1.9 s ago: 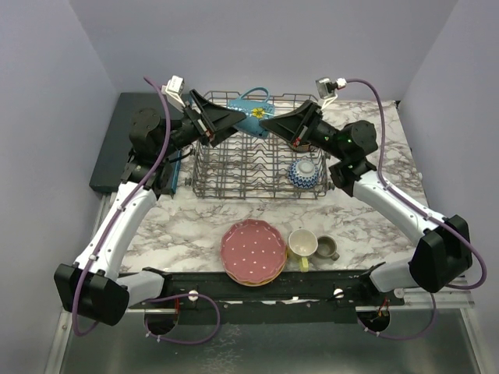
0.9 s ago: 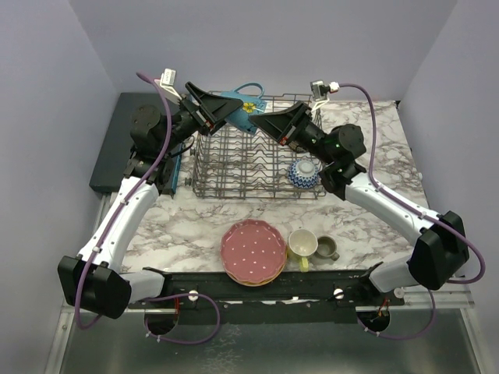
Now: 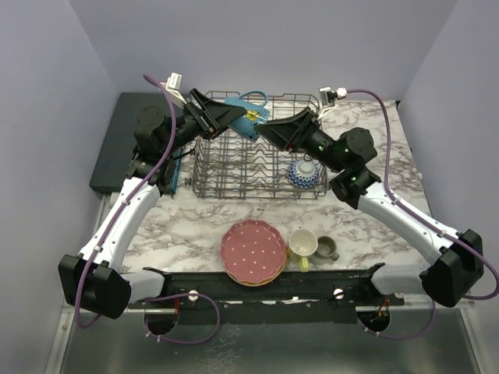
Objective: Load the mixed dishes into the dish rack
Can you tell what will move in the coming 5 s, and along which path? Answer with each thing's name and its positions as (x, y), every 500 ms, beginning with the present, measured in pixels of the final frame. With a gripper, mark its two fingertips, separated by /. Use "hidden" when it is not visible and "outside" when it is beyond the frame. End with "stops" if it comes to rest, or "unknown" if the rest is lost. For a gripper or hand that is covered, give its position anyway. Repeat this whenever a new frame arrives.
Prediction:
blue flowered mug: (246, 118) (243, 121) (237, 124) (230, 126) (226, 123) (222, 122) stops
robot's left gripper: (236, 115)/(242, 107) (231, 116)/(241, 109) (222, 116)/(239, 112) (214, 120)/(233, 119) (213, 109)/(232, 109) (207, 111)/(225, 110) (206, 116)/(224, 114) (206, 116)/(224, 115) (204, 115)/(227, 113) (202, 111)/(225, 110) (202, 101)/(226, 99)
robot's right gripper: (255, 126)/(258, 124) (283, 128)/(291, 124) (306, 144)/(319, 140) (319, 160)/(334, 158) (327, 165)/(343, 164) (328, 167)/(344, 167) (325, 167)/(342, 168) (323, 169)/(341, 170) (324, 169)/(342, 170) (324, 170)/(342, 171) (326, 170)/(346, 171)

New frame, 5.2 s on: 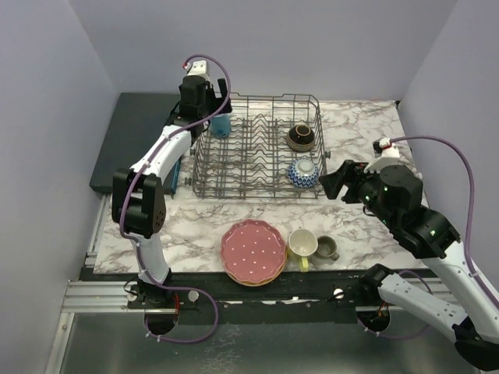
yellow mug: (302, 245) (302, 245) (302, 245) (302, 245) (302, 245) (302, 245) (302, 245) (302, 245) (301, 243) (302, 239) (304, 223)
robot's left gripper: (203, 103)/(228, 99) (205, 131)/(228, 124) (213, 160)/(234, 152) (211, 188)/(232, 180) (213, 196)/(234, 188) (213, 200)/(233, 192) (212, 200)/(232, 193) (211, 203)/(232, 196) (212, 204)/(232, 197) (214, 204)/(233, 197) (217, 199)/(235, 191)
robot's right gripper: (321, 176)/(341, 177) (310, 202)/(328, 201) (308, 226)/(319, 225) (306, 236)/(317, 235) (306, 237)/(316, 237) (307, 230)/(317, 230) (312, 238)/(322, 237) (309, 241)/(315, 240) (315, 241)/(315, 241) (317, 237)/(317, 237) (319, 222)/(319, 222)

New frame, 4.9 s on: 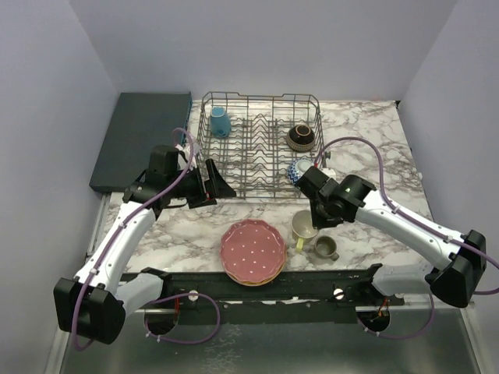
yellow mug: (305, 228) (300, 203) (289, 180) (278, 167) (271, 159) (258, 154) (249, 149) (244, 149) (237, 147) (232, 148) (232, 149)
robot's left gripper: (217, 200)/(235, 192) (222, 197)/(237, 185) (231, 182)/(240, 167) (238, 171)/(239, 155) (239, 164)/(237, 149) (239, 158)/(235, 146) (237, 152)/(232, 141) (236, 147)/(230, 136) (232, 144)/(227, 134) stops
robot's right gripper: (319, 226)/(319, 226) (317, 201)/(317, 201) (305, 178)/(305, 178) (295, 163)/(295, 163) (288, 156)/(288, 156) (274, 153)/(274, 153) (264, 149)/(264, 149) (259, 149)/(259, 149) (251, 147)/(251, 147) (246, 149)/(246, 149) (245, 150)/(245, 150)

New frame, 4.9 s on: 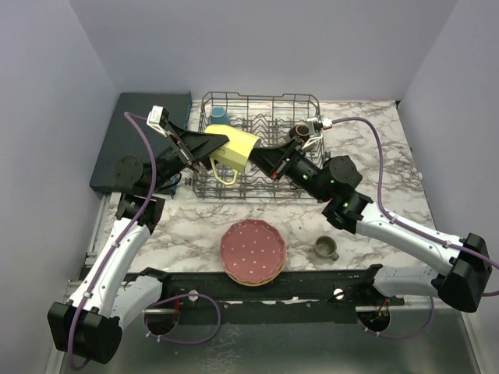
robot's left gripper: (231, 144)/(226, 135) (231, 143)/(226, 135) (232, 145)/(229, 137) (232, 145)/(236, 137) (221, 141)/(235, 133) (204, 138)/(224, 131) (209, 142)/(233, 136) (203, 141)/(225, 134) (201, 139)/(223, 131) (204, 139)/(224, 131) (205, 142)/(224, 134)
robot's right gripper: (245, 150)/(245, 150) (247, 149)/(247, 149) (273, 143)/(275, 143) (296, 148)/(300, 147) (318, 155)/(323, 155) (329, 161)/(335, 161) (332, 165)/(339, 165) (334, 168)/(342, 169) stops

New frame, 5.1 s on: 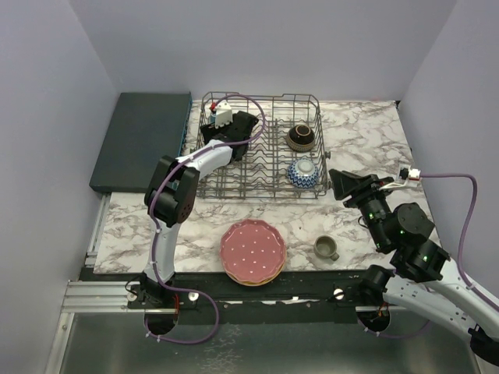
robot's left gripper: (205, 142)/(224, 134) (204, 140)/(223, 132) (205, 140)/(224, 133) (203, 139)/(225, 130) (201, 136)/(224, 126) (209, 130)/(234, 122) (229, 142)/(254, 138) (238, 155)/(261, 153) (237, 168)/(260, 167) (235, 176)/(257, 177) (235, 183)/(257, 184)
robot's right gripper: (332, 168)/(342, 170) (330, 169)/(342, 171) (327, 169)/(341, 171) (323, 169)/(338, 171) (326, 168)/(341, 171) (315, 178)/(333, 181) (313, 202)/(333, 205) (316, 221)/(338, 223) (321, 232)/(343, 234) (324, 236)/(344, 239) (321, 242)/(340, 244)

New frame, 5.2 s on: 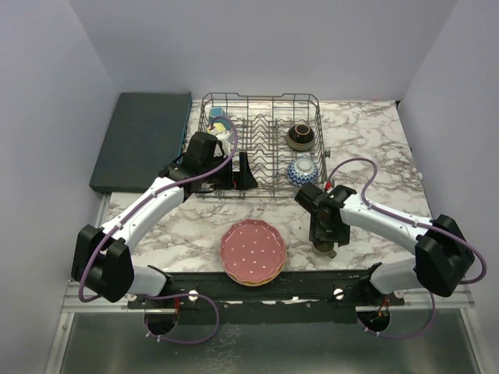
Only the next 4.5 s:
small grey cup: (324, 245) (321, 241) (318, 242) (316, 243) (315, 243) (313, 242) (312, 241) (311, 239) (310, 235) (306, 221)
robot's left gripper: (235, 183)/(257, 184) (235, 184)/(257, 185) (235, 184)/(257, 185) (235, 184)/(257, 185) (235, 184)/(257, 186) (236, 185)/(257, 186) (236, 186)/(257, 187) (237, 187)/(259, 189) (237, 188)/(258, 190) (244, 189)/(264, 190)
robot's right gripper: (319, 241)/(339, 244) (313, 240)/(332, 243) (313, 240)/(327, 242) (316, 243)/(326, 244) (317, 242)/(327, 244) (319, 239)/(325, 240) (321, 240)/(323, 240) (322, 241)/(322, 241) (322, 236)/(322, 236) (318, 221)/(318, 221)

